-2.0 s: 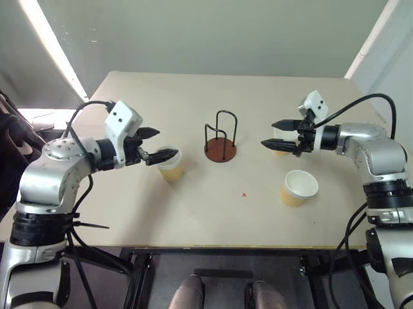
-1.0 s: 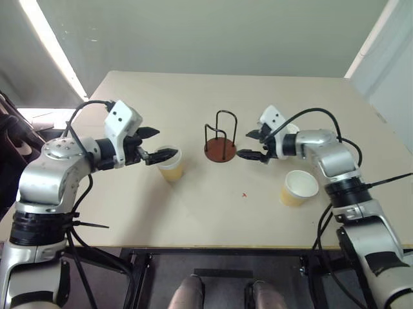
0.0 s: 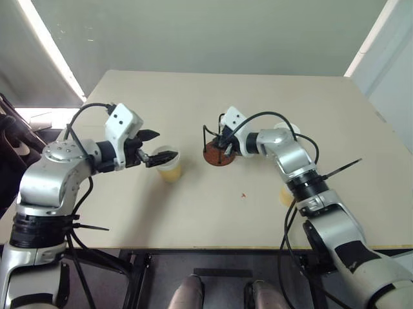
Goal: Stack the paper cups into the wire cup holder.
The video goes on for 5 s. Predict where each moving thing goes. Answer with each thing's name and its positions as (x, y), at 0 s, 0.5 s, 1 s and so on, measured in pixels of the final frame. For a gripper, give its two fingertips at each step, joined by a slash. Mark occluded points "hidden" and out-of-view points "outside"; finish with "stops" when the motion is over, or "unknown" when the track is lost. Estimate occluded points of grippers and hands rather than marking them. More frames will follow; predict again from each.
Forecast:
wire cup holder with wooden base: (219, 142) (243, 149) (245, 177) (246, 180) stops
yellow and white paper cup: (283, 138) (283, 138) (283, 138) (283, 138) (283, 138) (283, 138) (283, 138) (282, 133) (281, 125) (279, 117) (258, 144)
left gripper: (160, 134)/(179, 153) (180, 139)/(193, 163) (193, 149)/(199, 180) (192, 152)/(196, 183) (191, 153)/(195, 184) (188, 147)/(193, 178) (185, 141)/(191, 171) (184, 140)/(190, 169) (183, 139)/(189, 168) (181, 138)/(188, 167) (186, 136)/(192, 165)
right gripper: (214, 140)/(212, 143) (238, 148)/(237, 151) (239, 178)/(241, 182) (240, 178)/(242, 195) (251, 173)/(253, 197) (264, 152)/(265, 174) (277, 131)/(277, 151) (283, 129)/(281, 142) (286, 125)/(284, 135) (288, 120)/(286, 127) (268, 148)/(268, 155)

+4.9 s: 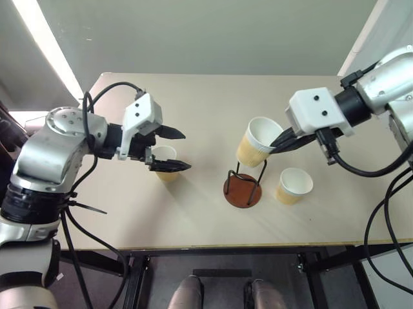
yellow and white paper cup: (259, 142) (254, 151) (256, 159) (248, 177) (248, 177) (248, 177) (248, 177) (248, 177) (249, 177) (251, 177) (254, 178)
yellow and white paper cup: (165, 164) (165, 164) (165, 164) (165, 164) (165, 164) (165, 164) (161, 164) (160, 161) (190, 130) (226, 121) (241, 131)
left gripper: (186, 137)/(192, 166) (188, 132)/(192, 162) (181, 125)/(187, 156) (177, 129)/(182, 160) (157, 145)/(159, 176) (156, 153)/(158, 184) (154, 158)/(155, 189) (160, 166)/(161, 175) (189, 139)/(191, 143) (220, 130)/(223, 135) (234, 140)/(236, 145)
right gripper: (270, 145)/(269, 153) (263, 156)/(263, 162) (266, 163)/(267, 169) (250, 146)/(263, 174) (250, 103)/(255, 138) (253, 96)/(257, 133) (256, 98)/(259, 135) (258, 99)/(261, 136) (268, 110)/(270, 145) (287, 126)/(285, 158) (294, 132)/(289, 163)

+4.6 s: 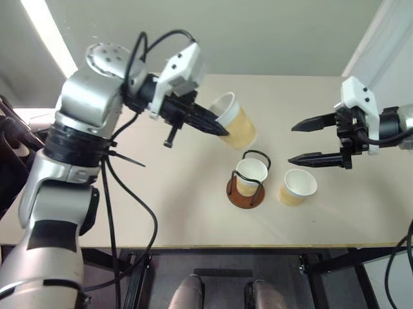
wire cup holder with wooden base: (247, 182) (250, 183) (254, 184) (256, 184) (256, 184) (256, 184) (255, 184) (252, 184) stops
yellow and white paper cup: (251, 177) (254, 178) (258, 179) (260, 179) (260, 179) (260, 179) (259, 179) (256, 180) stops
yellow and white paper cup: (233, 120) (243, 134) (253, 147) (260, 161) (261, 172) (261, 176) (260, 177) (257, 177) stops
yellow and white paper cup: (298, 188) (302, 189) (305, 189) (307, 190) (307, 190) (307, 190) (306, 190) (305, 187) (307, 183) (288, 145) (265, 151)
left gripper: (226, 130)/(229, 135) (236, 142)/(238, 147) (246, 155)/(247, 160) (254, 159)/(253, 168) (261, 129)/(251, 156) (222, 101)/(216, 135) (203, 97)/(202, 130) (191, 97)/(192, 129) (181, 101)/(183, 134) stops
right gripper: (291, 129)/(288, 160) (295, 133)/(290, 164) (299, 136)/(292, 167) (304, 136)/(295, 168) (303, 136)/(295, 168) (312, 150)/(305, 181) (308, 177)/(305, 207) (304, 185)/(302, 209) (307, 185)/(302, 192) (293, 148)/(286, 158) (271, 153)/(265, 165)

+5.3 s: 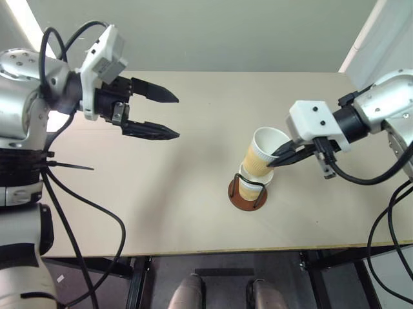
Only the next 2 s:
yellow and white paper cup: (265, 152) (259, 162) (256, 170) (254, 174) (254, 174)
left gripper: (179, 101)/(180, 135) (180, 102)/(180, 137) (178, 108)/(180, 139) (165, 111)/(176, 135) (146, 120)/(166, 136)
right gripper: (271, 154)/(266, 166) (260, 160)/(261, 172) (259, 135)/(259, 157) (276, 108)/(266, 132) (300, 109)/(282, 122)

